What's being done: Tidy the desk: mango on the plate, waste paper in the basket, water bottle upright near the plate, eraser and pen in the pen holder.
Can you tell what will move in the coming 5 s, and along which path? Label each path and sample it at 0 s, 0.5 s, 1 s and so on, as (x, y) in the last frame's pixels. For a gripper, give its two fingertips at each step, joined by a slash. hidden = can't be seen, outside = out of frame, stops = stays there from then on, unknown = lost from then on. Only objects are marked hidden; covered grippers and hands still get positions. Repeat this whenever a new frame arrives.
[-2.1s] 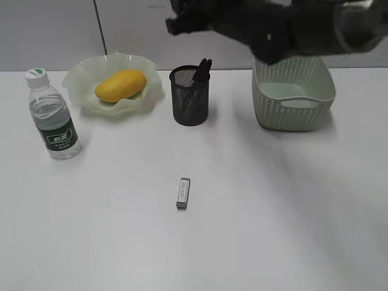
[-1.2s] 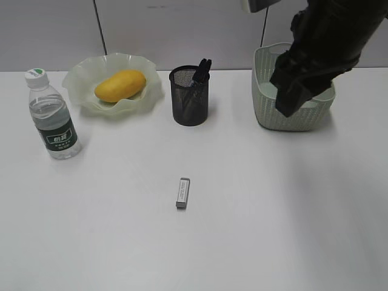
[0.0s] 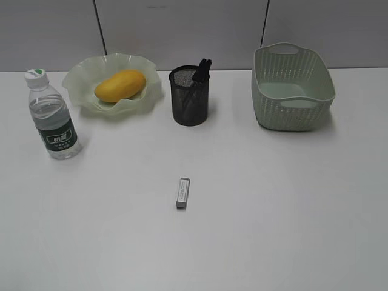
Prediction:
grey and white eraser: (183, 193) (183, 193) (183, 193) (183, 193) (183, 193) (183, 193) (182, 193) (179, 166) (182, 70) (184, 42) (185, 75)
robot's left gripper: outside outside outside/(18, 150) (109, 123)/(133, 126) (160, 176)/(182, 180) (174, 181)/(197, 184) (182, 182)/(197, 184) (181, 160)/(189, 162) (185, 34)/(193, 33) (193, 6)/(200, 6) (192, 45)/(199, 46)

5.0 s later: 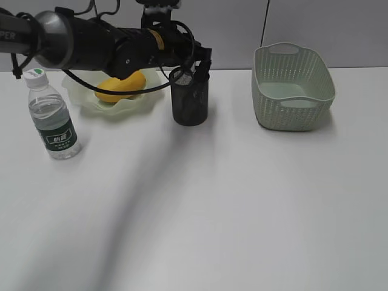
robot's left gripper: (192, 48)/(199, 49) (188, 70)/(195, 71) (183, 39)/(204, 42) outside outside/(13, 24) outside outside stops

